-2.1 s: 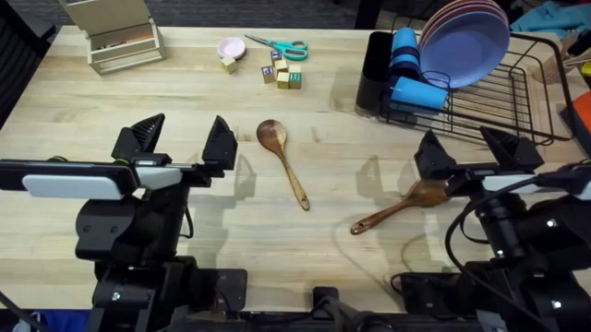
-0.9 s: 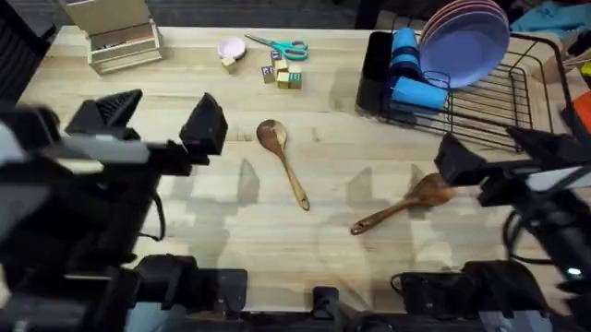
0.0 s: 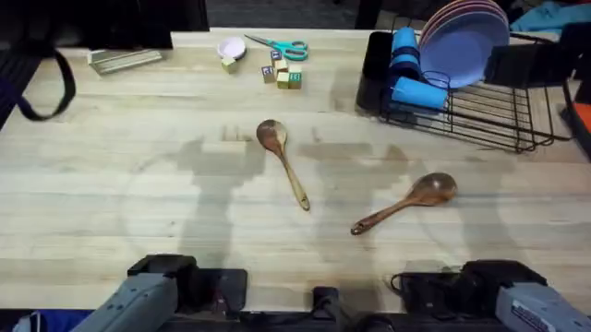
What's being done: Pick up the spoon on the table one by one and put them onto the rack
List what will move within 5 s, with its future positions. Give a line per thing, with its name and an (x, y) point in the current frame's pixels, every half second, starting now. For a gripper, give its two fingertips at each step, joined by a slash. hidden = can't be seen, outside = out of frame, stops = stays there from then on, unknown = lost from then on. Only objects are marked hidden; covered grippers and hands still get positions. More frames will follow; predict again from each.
robot's left gripper: (115, 13)/(188, 13) (120, 16)/(191, 17) (142, 35)/(206, 25) (186, 57)/(246, 31) (218, 83)/(274, 54) (251, 120)/(304, 102) (255, 144)/(300, 126) (259, 157)/(300, 139) (254, 150)/(282, 133) (258, 154)/(295, 138) (260, 160)/(296, 147)
robot's right gripper: (495, 59)/(568, 56) (495, 59)/(567, 55) (495, 59)/(567, 55) (495, 59)/(567, 55) (494, 59)/(567, 55) (494, 59)/(567, 55) (488, 61)/(558, 57) (477, 65)/(542, 62) stops

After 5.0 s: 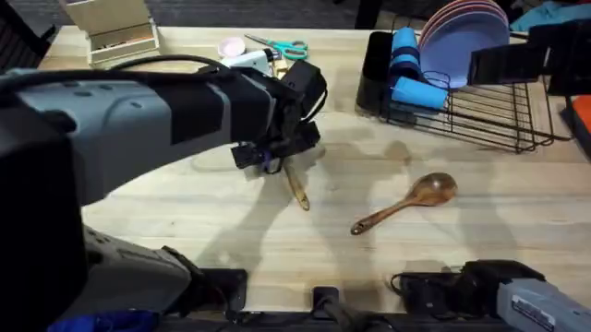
light-handled wooden spoon: (282, 160) (281, 160) (282, 156) (297, 117) (313, 52) (346, 13) (367, 10) (374, 20) (381, 29) (382, 36) (380, 39)
robot's left gripper: (260, 160)/(296, 147) (272, 155)/(282, 152) (280, 150)/(280, 150) (301, 110)/(301, 110) (318, 26)/(318, 26) outside outside outside outside outside (397, 10)/(397, 10)

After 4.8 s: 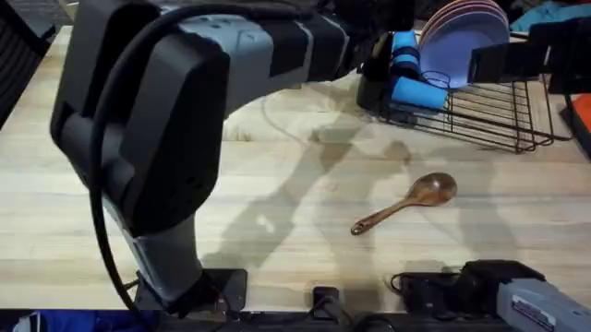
robot's left gripper: outside (389, 26)/(389, 26) (363, 38)/(398, 39) (331, 10)/(381, 10) (301, 33)/(349, 49) (315, 43)/(361, 70) (385, 86)/(428, 130) (400, 135)/(439, 178) (399, 160)/(433, 200) (405, 170)/(438, 210) (392, 187)/(419, 225)
robot's right gripper: (477, 64)/(543, 61) (477, 63)/(543, 60) (477, 63)/(543, 60) (466, 69)/(528, 66) (482, 78)/(545, 86) (519, 81)/(589, 95) (517, 86)/(586, 102) (529, 155)/outside (533, 194)/outside (530, 194)/outside (532, 194)/outside

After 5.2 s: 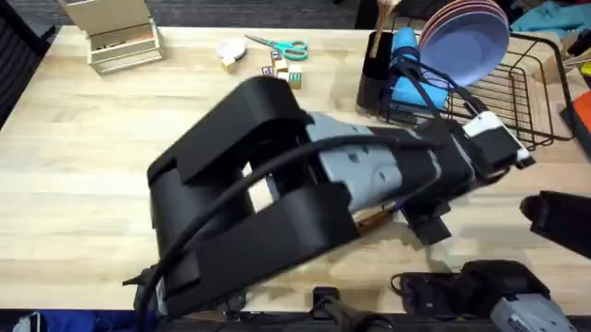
dark wooden spoon: (411, 200) hidden hidden hidden (394, 157) (393, 110) (391, 63) (390, 24) (392, 20) (394, 16) (397, 16)
robot's left gripper: (393, 186)/(417, 224) (405, 202)/(415, 220) (411, 211)/(412, 212) (394, 191)/(394, 191) (391, 158)/(391, 158) (387, 132)/(387, 132) (389, 81)/(389, 81) outside outside outside outside
robot's right gripper: (532, 194)/outside (533, 193)/outside (533, 193)/outside (533, 193)/outside (533, 193)/outside (536, 178)/outside (536, 178)/outside (536, 178)/outside (536, 178)/outside (536, 178)/outside (540, 166)/outside

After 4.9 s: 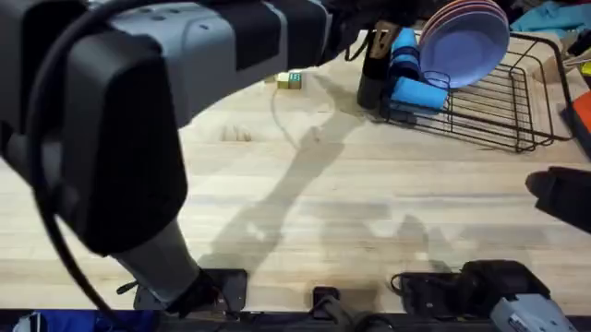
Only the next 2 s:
dark wooden spoon: (396, 15) (400, 20) (404, 32) (398, 33) (397, 33)
robot's left gripper: outside (421, 5)/(422, 5) (401, 44)/(401, 44) (381, 50)/(398, 52) (364, 36)/(406, 48)

